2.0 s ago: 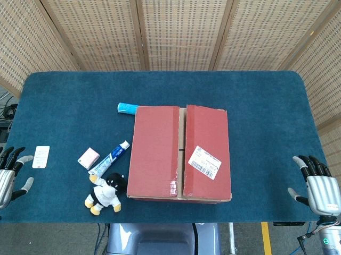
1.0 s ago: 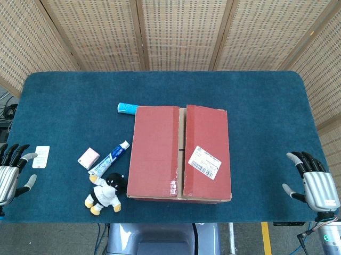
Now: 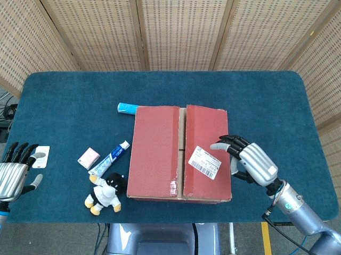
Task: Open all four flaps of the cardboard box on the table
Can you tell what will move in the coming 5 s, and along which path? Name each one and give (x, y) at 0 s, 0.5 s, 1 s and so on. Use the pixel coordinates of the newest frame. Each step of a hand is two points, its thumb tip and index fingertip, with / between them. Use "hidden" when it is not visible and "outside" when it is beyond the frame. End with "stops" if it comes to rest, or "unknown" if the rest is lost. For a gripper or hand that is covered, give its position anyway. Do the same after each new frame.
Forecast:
red cardboard box: (180, 154) (180, 154) (180, 154) (180, 154) (180, 154) (180, 154) (180, 154) (181, 154) (181, 154) (184, 153) (193, 153)
right robot hand: (234, 159)/(211, 147) (198, 167)/(176, 161) (183, 169)/(163, 165) (185, 164)/(168, 163) (188, 161)/(172, 161) (188, 162)/(173, 162) (190, 160)/(176, 161) (198, 155)/(183, 154) (214, 143)/(199, 139) (235, 129)/(220, 124) (257, 124)/(242, 118)

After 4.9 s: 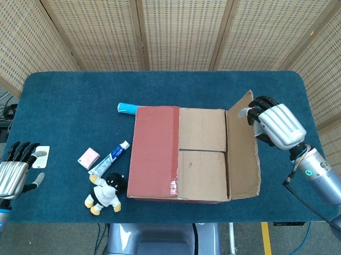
red cardboard box: (192, 152) (198, 155) (193, 155) (190, 155) stops
left robot hand: (43, 173)/(46, 154) (43, 172)/(46, 152) (60, 171)/(69, 149) (84, 163)/(100, 146) (122, 149)/(144, 143) (155, 147)/(173, 147) (175, 148)/(188, 151) (180, 147)/(187, 151) (176, 147)/(181, 152) (172, 145)/(178, 149) (162, 136)/(169, 140)
right robot hand: (255, 123)/(239, 117) (265, 127)/(251, 122) (268, 137)/(259, 123) (273, 146)/(267, 127) (279, 151)/(273, 133) (281, 152)/(275, 133) (286, 152)/(279, 133) (289, 152)/(283, 133) (290, 150)/(284, 131) stops

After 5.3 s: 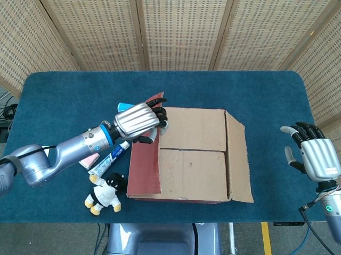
red cardboard box: (189, 154) (185, 153) (177, 153) (175, 155) stops
left robot hand: (156, 130)/(162, 133) (127, 122)/(135, 126) (97, 118)/(107, 121) (95, 128)/(104, 116) (122, 141)/(132, 110) (138, 146)/(152, 113) (148, 150)/(163, 117) (149, 151)/(163, 118) (150, 149)/(164, 117) (149, 142)/(163, 106) (148, 121)/(158, 81)
right robot hand: (287, 147)/(281, 129) (284, 146)/(278, 127) (280, 145)/(274, 127) (278, 147)/(271, 129) (277, 149)/(270, 130) (279, 149)/(272, 131) (282, 149)/(276, 131) (283, 149)/(277, 131) stops

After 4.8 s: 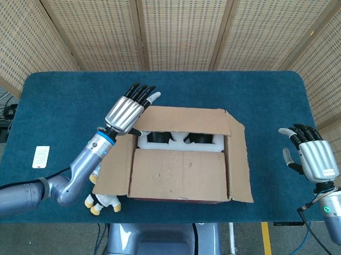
red cardboard box: (175, 155) (175, 152) (176, 145) (176, 143) (175, 148) stops
left robot hand: (147, 133)/(160, 94) (149, 106)/(156, 66) (150, 93)/(155, 54) (147, 94)/(150, 58) (151, 118)/(149, 95) (153, 137)/(150, 128) (157, 152)/(153, 143) (160, 161)/(155, 148) (160, 162)/(154, 150) (159, 160)/(154, 150) (158, 154)/(153, 149)

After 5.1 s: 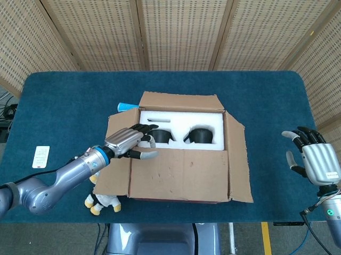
red cardboard box: (175, 150) (175, 150) (175, 150) (175, 150) (175, 151) (175, 157) (175, 162) (175, 164) stops
left robot hand: (158, 153)/(153, 149) (153, 147)/(153, 150) (151, 150)/(156, 159) (144, 168)/(153, 190) (143, 173)/(152, 197) (147, 187)/(153, 207) (146, 201)/(151, 211) (142, 199)/(147, 197) (140, 183)/(140, 169) (134, 165)/(129, 141) (128, 152)/(122, 128)

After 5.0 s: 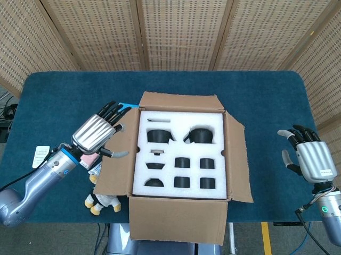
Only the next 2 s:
left robot hand: (128, 152)/(122, 128) (114, 144)/(110, 124) (94, 148)/(92, 129) (75, 162)/(72, 143) (61, 167)/(57, 148)
right robot hand: (283, 151)/(278, 132) (283, 152)/(278, 132) (282, 155)/(277, 130) (281, 157)/(278, 131) (283, 158)/(281, 130)

